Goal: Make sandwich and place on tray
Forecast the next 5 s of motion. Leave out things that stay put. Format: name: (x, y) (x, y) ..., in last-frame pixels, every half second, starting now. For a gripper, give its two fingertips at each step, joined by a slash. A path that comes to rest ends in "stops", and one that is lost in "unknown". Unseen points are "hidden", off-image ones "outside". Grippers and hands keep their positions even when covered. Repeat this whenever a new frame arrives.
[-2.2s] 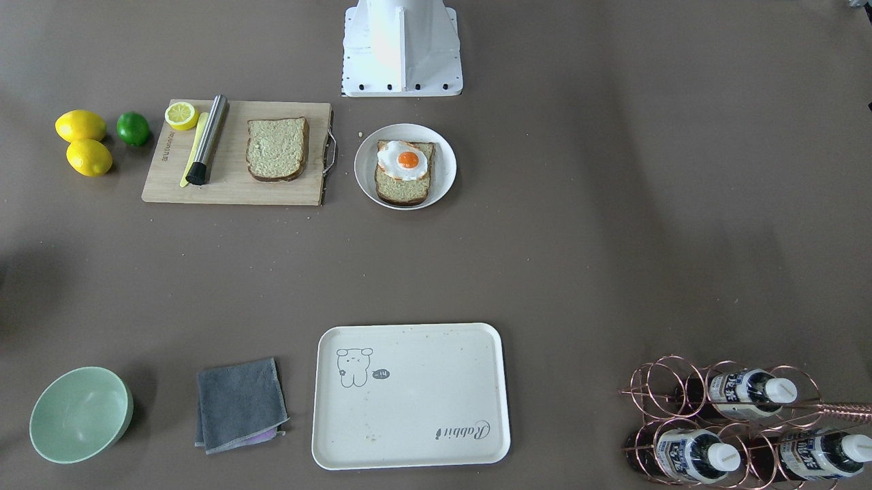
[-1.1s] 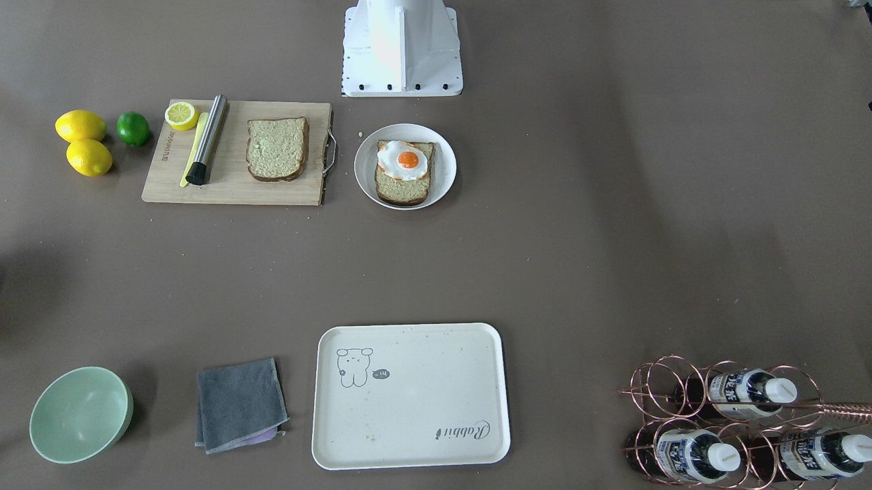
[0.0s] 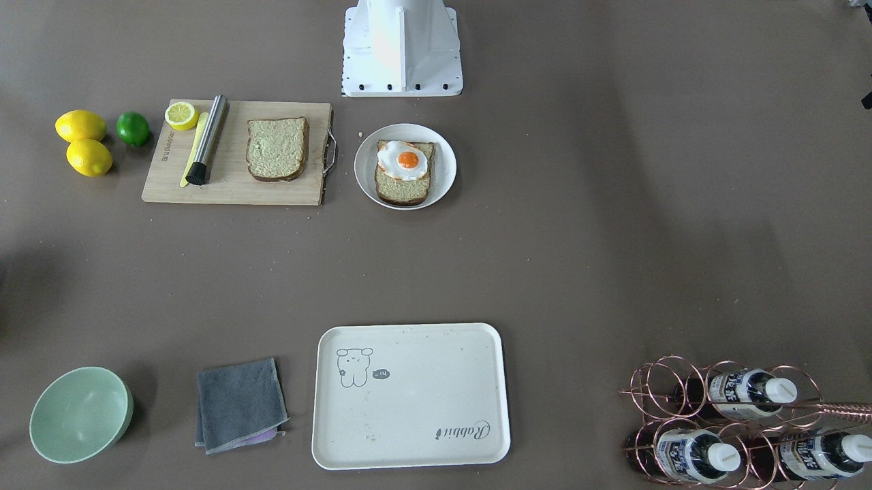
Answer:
plain bread slice: (277, 148) (277, 148) (277, 148) (277, 148) (277, 148) (277, 148) (277, 148) (294, 151) (311, 153) (346, 152) (393, 145)
left gripper: outside outside outside (181, 122)/(146, 140) (208, 127)/(178, 142) (236, 132)/(209, 143) (263, 137)/(241, 144) (278, 138)/(262, 144) (293, 139)/(284, 144) (327, 136)/(322, 140) (376, 128)/(372, 132)

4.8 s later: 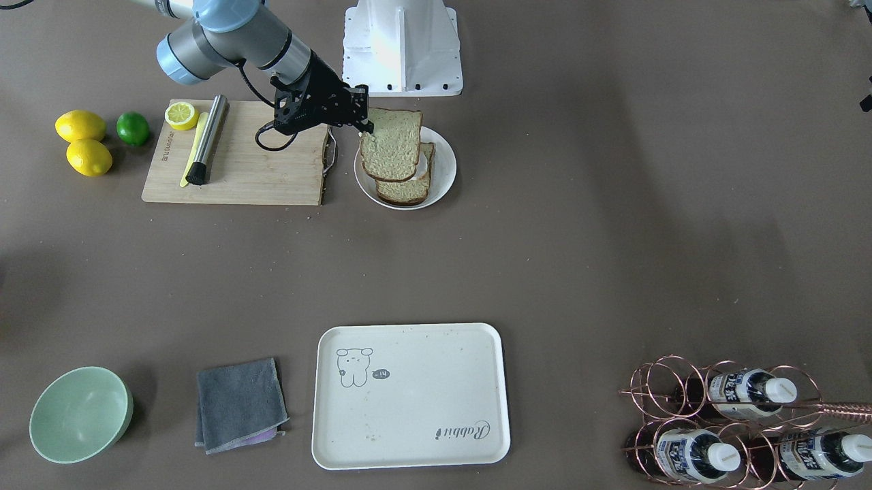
plain bread slice: (391, 144) (397, 145) (402, 147) (404, 151) (406, 155) stops
left gripper: (373, 128)/(369, 132) (379, 128)/(375, 132) (385, 129)/(381, 133) (387, 134)/(383, 137) (390, 139)/(385, 142) (393, 139)/(379, 145) (383, 147)/(358, 153) (365, 160)/(328, 166) (269, 176)/(225, 184) (97, 195)/(49, 206) (53, 184)/(22, 196)
right gripper: (862, 108)/(871, 117) (862, 107)/(871, 116) (861, 106)/(871, 116) (861, 108)/(871, 117) (861, 109)/(871, 119) (860, 110)/(871, 119) (808, 118)/(828, 127) (723, 132)/(756, 139) (603, 138)/(643, 143) (448, 136)/(490, 139) (446, 153)/(477, 155)

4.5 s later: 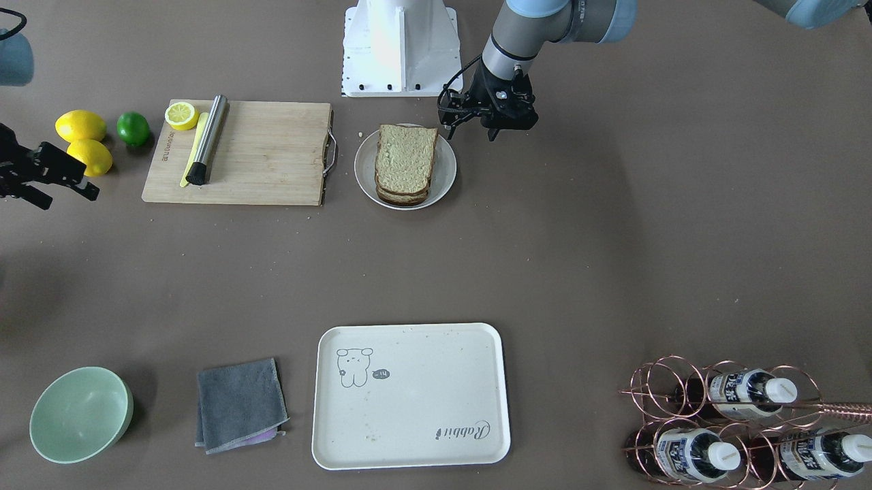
plain bread slice: (406, 159) (406, 159) (406, 159) (406, 159) (406, 162) (402, 195) (400, 241) (403, 319) (405, 382) stops
round white plate: (405, 166) (405, 166) (405, 166) (405, 166) (404, 169) (402, 203) (402, 249) (405, 326) (407, 388) stops
bread slice with fried egg: (405, 171) (405, 171) (405, 171) (405, 171) (404, 175) (401, 208) (400, 254) (403, 331) (406, 392) stops
left gripper: (97, 195)/(49, 206) (53, 184)/(22, 196) (17, 175)/(0, 189) (15, 173)/(0, 188) (12, 171)/(0, 186) (7, 166)/(0, 182) (4, 164)/(0, 180) (5, 165)/(0, 181) (6, 167)/(0, 183) stops
right gripper: (448, 136)/(490, 139) (446, 153)/(477, 155) (444, 166)/(465, 167) (446, 164)/(461, 166) (447, 165)/(456, 167) (449, 192)/(456, 195) (453, 233)/(458, 237) (459, 305)/(465, 309) (472, 357)/(481, 363) (517, 333)/(535, 338) (561, 308)/(590, 313)

